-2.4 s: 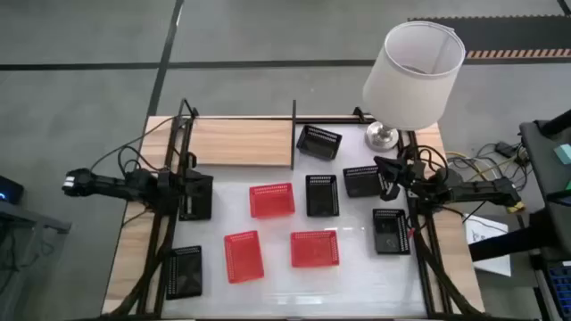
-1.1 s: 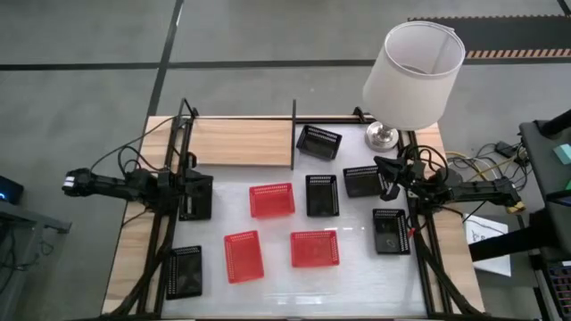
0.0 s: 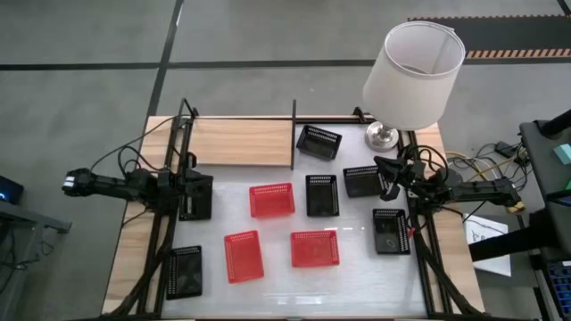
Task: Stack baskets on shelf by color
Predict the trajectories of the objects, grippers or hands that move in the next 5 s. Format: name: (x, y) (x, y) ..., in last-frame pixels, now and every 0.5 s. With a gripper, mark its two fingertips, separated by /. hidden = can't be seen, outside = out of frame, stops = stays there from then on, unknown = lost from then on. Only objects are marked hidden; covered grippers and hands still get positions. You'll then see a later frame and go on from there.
robot's left gripper: (220, 181)/(220, 181) (219, 181)/(219, 181) (217, 178)/(217, 178) (235, 170)/(235, 170) (282, 193)/(282, 193) (287, 204)/(287, 204) (295, 199)/(295, 199) (294, 198)/(300, 202) (288, 194)/(297, 199) (287, 194)/(296, 199) (285, 198)/(288, 199)

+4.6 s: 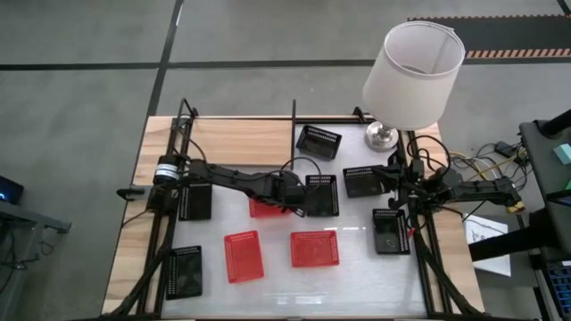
red plastic basket: (271, 200) (266, 192) (254, 177) (235, 150) (221, 141) (219, 142) (219, 141) (218, 140) (216, 140) (214, 139) (211, 138)
robot's left gripper: (286, 194)/(294, 199) (285, 199)/(286, 199) (271, 193)/(271, 193) (236, 160)/(236, 160) (223, 158)/(223, 158) (222, 156)/(222, 159) (224, 148)/(224, 153) (251, 137)/(253, 140) (245, 142)/(245, 142) (231, 144)/(231, 144) (224, 139)/(224, 139)

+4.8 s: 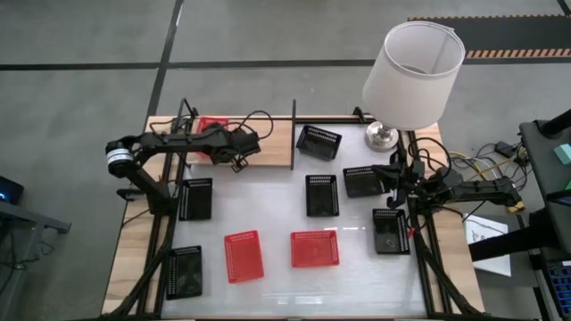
black plastic basket: (195, 199) (195, 199) (195, 199) (195, 199) (195, 199) (195, 197) (196, 195) (197, 194) (199, 197) (220, 201) (264, 190)
robot's left gripper: (226, 143)/(226, 143) (222, 136)/(222, 136) (238, 141)/(238, 141) (253, 208)/(253, 208) (208, 215)/(209, 220) (192, 211)/(193, 219) (193, 212)/(194, 220) (193, 211)/(194, 220) (193, 213)/(194, 218) (214, 223)/(214, 224) (265, 219)/(265, 219)

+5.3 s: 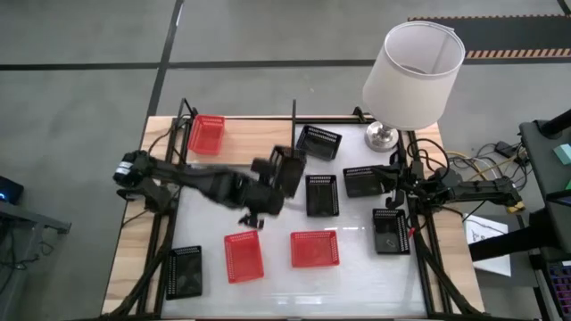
black plastic basket: (285, 171) (261, 137) (246, 133) (242, 135) (242, 137) (242, 138) stops
robot's left gripper: (273, 189)/(273, 189) (258, 145)/(258, 145) (240, 152)/(240, 152) (235, 152)/(235, 152) (237, 154)/(237, 154) (237, 154)/(237, 154) (236, 153)/(236, 158) (228, 147)/(228, 151) (214, 136)/(214, 136) (212, 145)/(212, 145) (214, 150)/(214, 150)

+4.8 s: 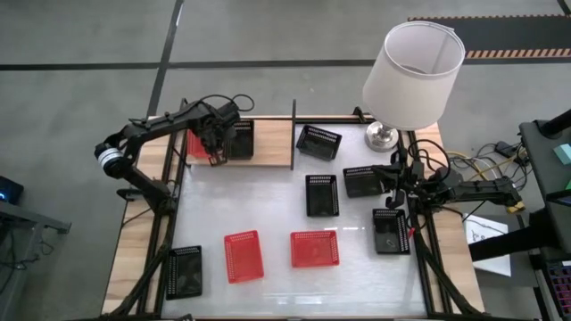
robot's left gripper: (214, 149)/(214, 149) (212, 153)/(212, 153) (220, 151)/(220, 151) (237, 165)/(237, 165) (240, 160)/(240, 160) (239, 157)/(239, 158) (264, 168)/(264, 168) (287, 213)/(287, 213) (275, 206)/(275, 206) (259, 195)/(259, 195) (240, 182)/(240, 182)
robot's right gripper: (370, 169)/(370, 169) (370, 169)/(370, 169) (370, 169)/(370, 169) (370, 169)/(370, 169) (370, 169)/(370, 169) (370, 169)/(370, 169) (370, 169)/(370, 169) (371, 179)/(371, 179) (359, 178)/(359, 177) (327, 193)/(327, 193) (317, 211)/(317, 210)

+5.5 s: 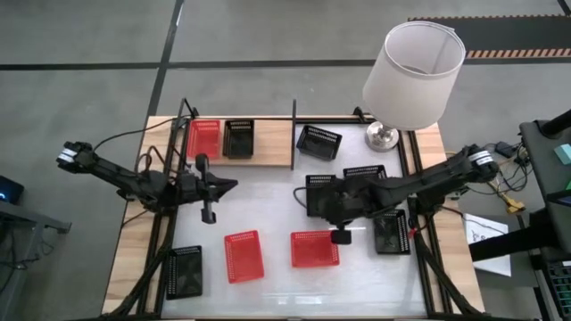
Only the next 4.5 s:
black plastic basket: (322, 195) (322, 195) (322, 193) (315, 197) (290, 197) (267, 175) (268, 144) (273, 138) stops
robot's right gripper: (321, 218)/(321, 216) (316, 227)/(316, 215) (315, 218)/(315, 212) (313, 217)/(313, 217) (290, 222)/(290, 222) (264, 195)/(264, 195) (265, 155)/(265, 155) (267, 152)/(267, 152) stops

